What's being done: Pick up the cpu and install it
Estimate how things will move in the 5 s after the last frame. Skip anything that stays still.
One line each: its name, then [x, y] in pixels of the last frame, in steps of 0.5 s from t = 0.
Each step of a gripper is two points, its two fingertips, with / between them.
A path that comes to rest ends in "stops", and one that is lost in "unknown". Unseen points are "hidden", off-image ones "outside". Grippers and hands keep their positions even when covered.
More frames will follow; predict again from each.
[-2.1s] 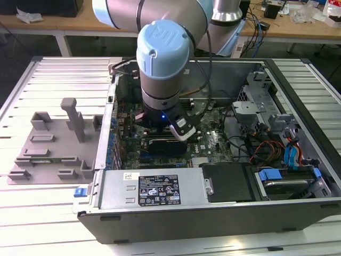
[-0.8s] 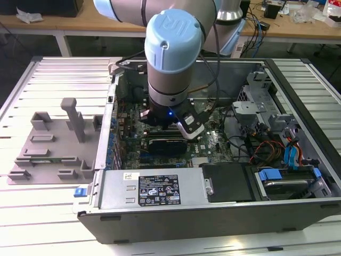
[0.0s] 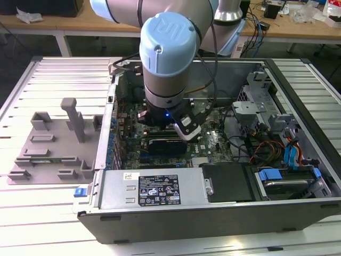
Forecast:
gripper: [163, 128]/[163, 128] [161, 129]/[161, 129] [161, 130]/[161, 130] [161, 131]/[161, 131] [160, 131]/[160, 131] [160, 129]/[160, 129] [160, 126]/[160, 126] [165, 123]/[165, 123] [170, 125]/[169, 125] [172, 120]/[172, 120] [172, 119]/[172, 119]

